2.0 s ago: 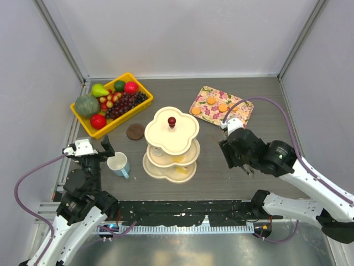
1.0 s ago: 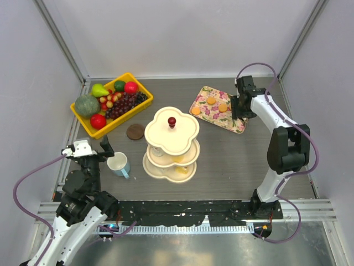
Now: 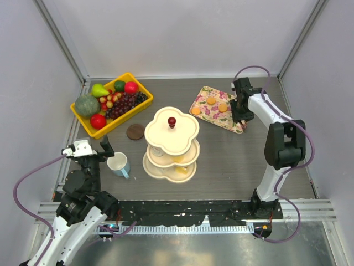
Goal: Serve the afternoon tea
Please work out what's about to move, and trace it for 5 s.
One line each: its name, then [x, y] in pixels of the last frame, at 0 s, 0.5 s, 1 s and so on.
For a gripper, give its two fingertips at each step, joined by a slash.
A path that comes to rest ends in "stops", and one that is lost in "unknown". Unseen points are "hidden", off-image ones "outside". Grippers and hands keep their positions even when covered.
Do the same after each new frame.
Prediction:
metal tongs: [239, 115] [247, 109] [218, 109] [201, 119] [199, 119] [206, 111] [233, 106] [229, 115] [228, 114] [235, 110] [225, 109]
round orange biscuit: hidden hidden [200, 88] [177, 102] [172, 111] [169, 117] stops
round orange biscuit: [223, 108] [223, 108] hidden hidden hidden hidden [223, 108] hidden hidden hidden [212, 85]
robot's right gripper: [238, 123]/[246, 121] [242, 112]/[250, 111] [213, 113]/[221, 108] [196, 126]/[202, 118] [191, 131]/[199, 120] [202, 118]/[213, 108] [229, 115]/[242, 111] [225, 123]/[236, 120] [226, 121]/[234, 119] [232, 117]/[240, 115] [222, 112]/[231, 108]

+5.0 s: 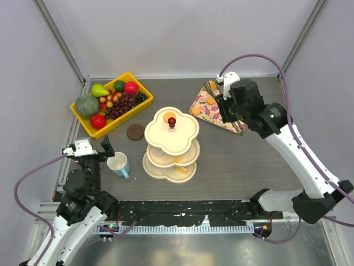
metal tongs: [225, 109] [212, 125] [213, 136] [220, 127] [229, 109] [222, 108] [217, 108] [218, 109] [221, 110] [224, 104] [211, 112]
round orange biscuit: [212, 85] [187, 104] [186, 122] [186, 127] stops
round orange biscuit: [211, 100] hidden [211, 100] [211, 100] [211, 100] hidden hidden hidden hidden [207, 79] [189, 92]
robot's right gripper: [222, 113]/[230, 108] [210, 131]/[217, 124] [211, 144]/[218, 135] [216, 135]/[226, 125] [224, 113]/[235, 109] [216, 118]/[226, 114] [214, 114]/[224, 110] [213, 115]/[223, 111] [219, 117]/[226, 114] [227, 104]/[236, 101] [209, 116]/[216, 108]

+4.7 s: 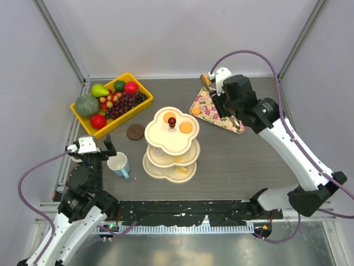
metal tongs: [221, 102] [202, 122] [191, 135] [188, 138] [198, 122] [213, 100] [215, 112] [213, 117] [212, 117] [211, 115] [206, 113]
round orange biscuit: [207, 79] [172, 105] [157, 125] [157, 134] stops
robot's right gripper: [219, 107]/[227, 102] [200, 128]/[205, 119] [190, 145]/[193, 135] [190, 147]/[194, 133] [187, 140]/[191, 127] [213, 102]/[224, 94] [216, 116]/[225, 112] [207, 124]/[215, 120] [209, 124]/[216, 120] [210, 124]/[218, 120] [201, 118]/[209, 114]

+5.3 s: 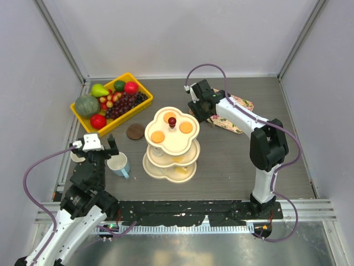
metal tongs: [203, 113] [205, 115] [206, 116] [206, 118] [206, 118] [209, 118] [211, 117] [212, 119] [214, 123] [217, 127] [217, 140]
round orange biscuit: [194, 111] [194, 111] hidden hidden hidden hidden hidden hidden hidden [186, 104] [183, 123]
robot's right gripper: [201, 120]/[208, 115] [204, 123]/[212, 118] [203, 124]/[211, 119] [205, 126]/[213, 120] [204, 125]/[211, 119] [208, 126]/[216, 120] [209, 126]/[217, 119] [211, 124]/[218, 119] [216, 114]/[223, 110] [214, 124]/[222, 117] [220, 154]/[225, 144]

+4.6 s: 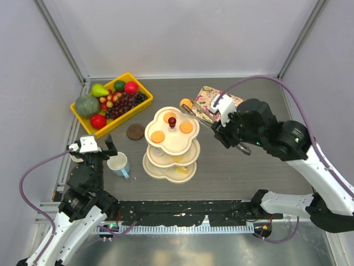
metal tongs: [217, 128] [217, 145] [216, 151] [224, 134] [230, 120] [228, 116] [226, 113] [224, 113] [225, 112] [234, 102] [237, 97]
round orange biscuit: [186, 104] [182, 131] [180, 143] stops
floral tray: [221, 109] [221, 109] [221, 109] [221, 109] [221, 109] [221, 109] [221, 109] [221, 109] [222, 108] [231, 100] [235, 96]
robot's right gripper: [216, 135]/[223, 127] [218, 159]/[223, 149] [213, 162]/[219, 149] [219, 146]/[225, 136] [228, 109]/[237, 105] [215, 116]/[222, 113] [217, 116]/[230, 108] [204, 117]/[214, 112] [194, 127]/[202, 125] [216, 112]/[225, 114] [222, 107]/[232, 108]

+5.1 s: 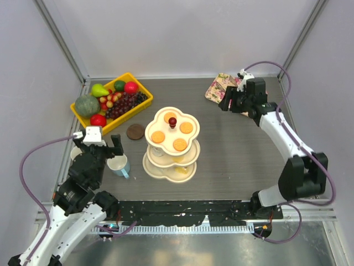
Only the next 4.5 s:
round orange biscuit: [170, 117] [170, 117] [173, 116] [177, 115] [182, 115] [188, 114] [195, 112] stops
round orange biscuit: [186, 127] [186, 127] [189, 127] [193, 126] [199, 124] [205, 123] [211, 123] stops
round orange biscuit: [158, 137] [158, 137] [160, 135] [166, 134] [172, 134] [178, 133] [184, 131] stops
round orange biscuit: [180, 145] [180, 145] [181, 144] [187, 143] [194, 141] [200, 140] [205, 139] stops
cream three-tier stand: [171, 145] [171, 145] [174, 144] [178, 144] [183, 143] [188, 142] [194, 140] stops
robot's left gripper: [95, 134]/[119, 134] [122, 142]/[142, 144] [129, 147]/[149, 147] [126, 145]/[146, 144] [133, 148]/[152, 148] [149, 138]/[167, 137] [154, 124]/[171, 122] [133, 128]/[151, 124] [129, 132]/[146, 127] [126, 134]/[143, 128]
robot's right gripper: [220, 105]/[231, 106] [220, 119]/[232, 117] [228, 120]/[243, 117] [230, 120]/[245, 117] [234, 121]/[250, 118] [237, 126]/[254, 124] [242, 129]/[260, 127] [242, 133]/[262, 131] stops

